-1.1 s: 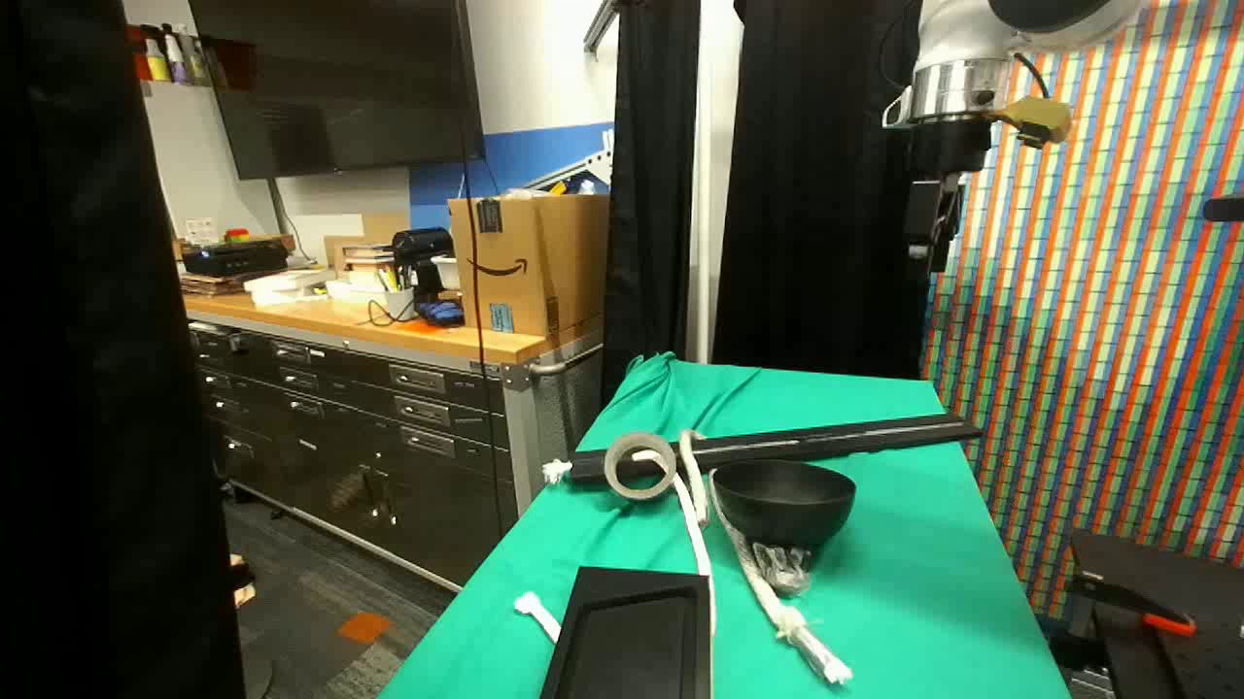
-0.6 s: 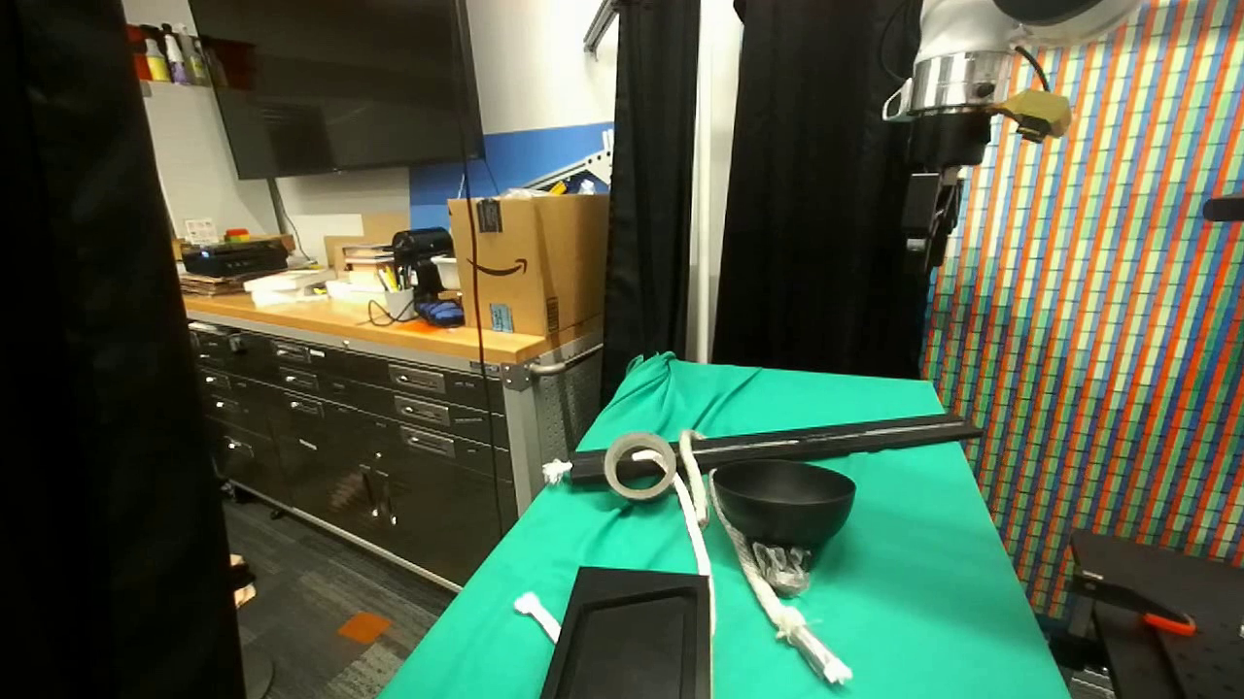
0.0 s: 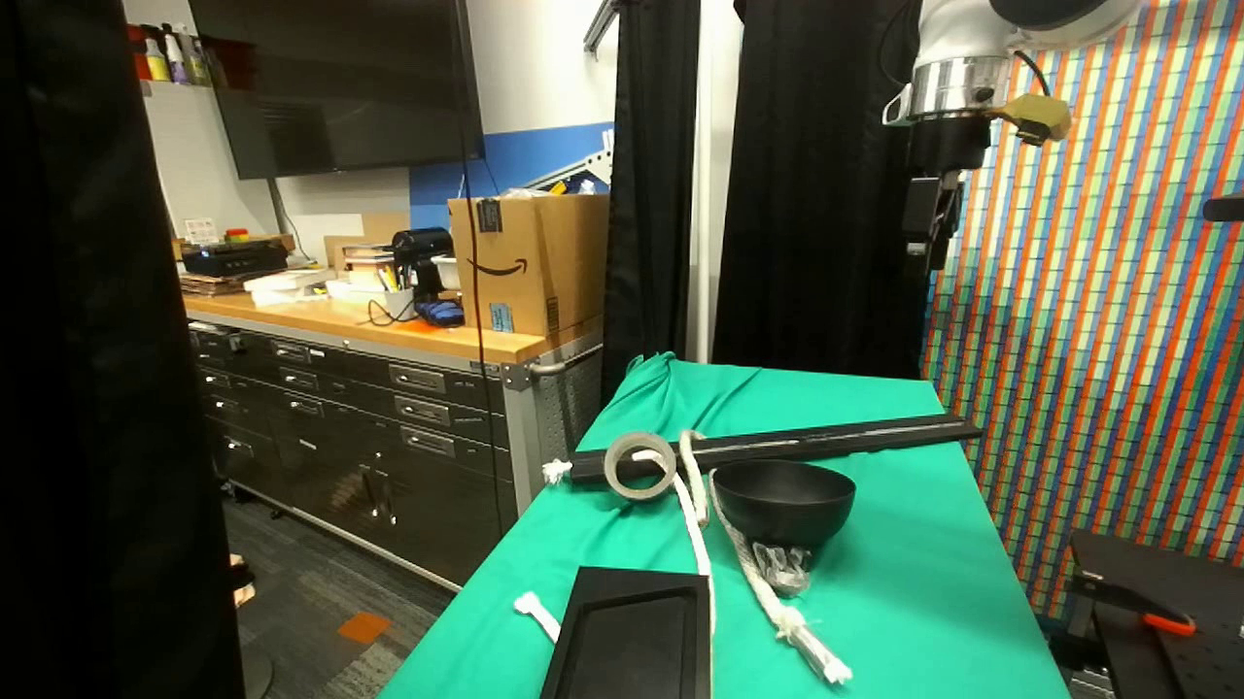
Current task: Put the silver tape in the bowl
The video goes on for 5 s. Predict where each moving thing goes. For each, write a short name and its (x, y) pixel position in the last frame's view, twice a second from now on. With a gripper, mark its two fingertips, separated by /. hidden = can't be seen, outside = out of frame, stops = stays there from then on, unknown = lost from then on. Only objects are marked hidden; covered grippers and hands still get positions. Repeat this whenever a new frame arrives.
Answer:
gripper: (934, 269)/(916, 277) (923, 255)/(899, 264) (858, 232)/(819, 243) (771, 241)/(722, 263) (738, 311)/(690, 344) (716, 339)/(664, 366) (703, 372)/(648, 396) (697, 394)/(646, 428) (694, 418)/(645, 456) (688, 412)/(639, 445) (693, 411)/(644, 441)

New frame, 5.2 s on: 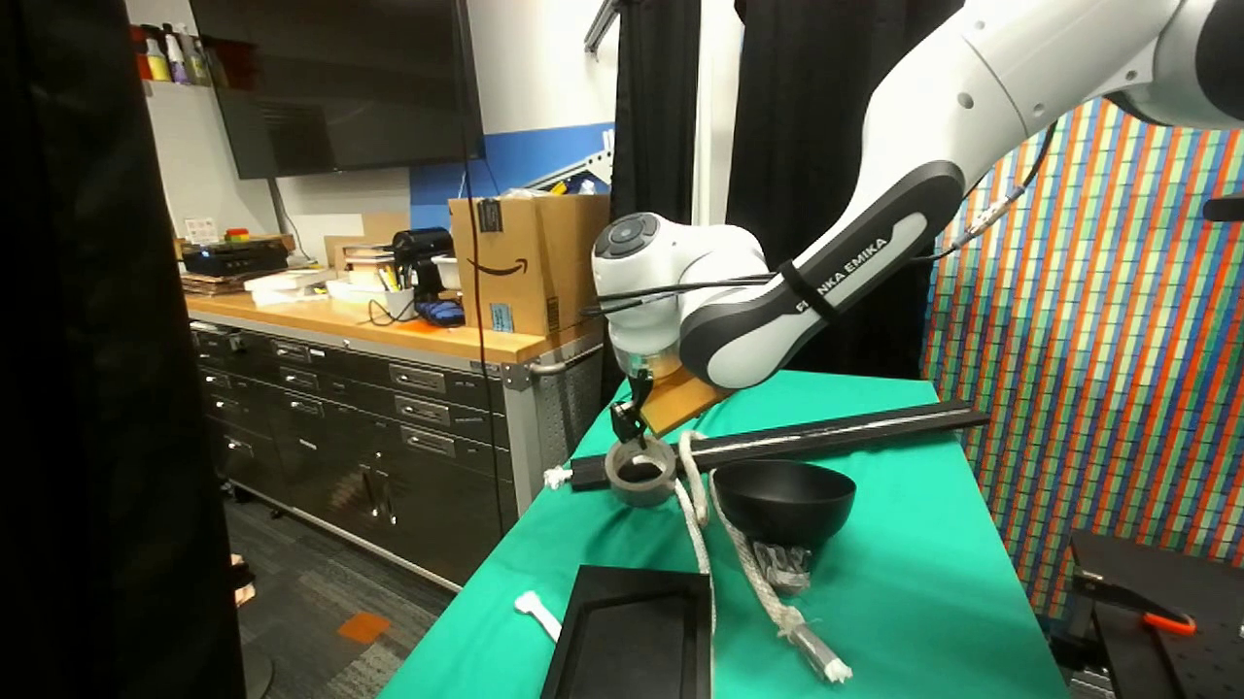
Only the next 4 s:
silver tape roll: (640, 472) (641, 466) (641, 462) (642, 450) (649, 422) (694, 444) (738, 466) (775, 486) (782, 496)
gripper: (692, 414)/(643, 443) (691, 429)/(648, 456) (677, 445)/(662, 455) (671, 444)/(663, 449) (679, 404)/(671, 409) (739, 397)/(731, 402) (780, 434)/(772, 439) (805, 436)/(783, 451) (805, 435)/(783, 451)

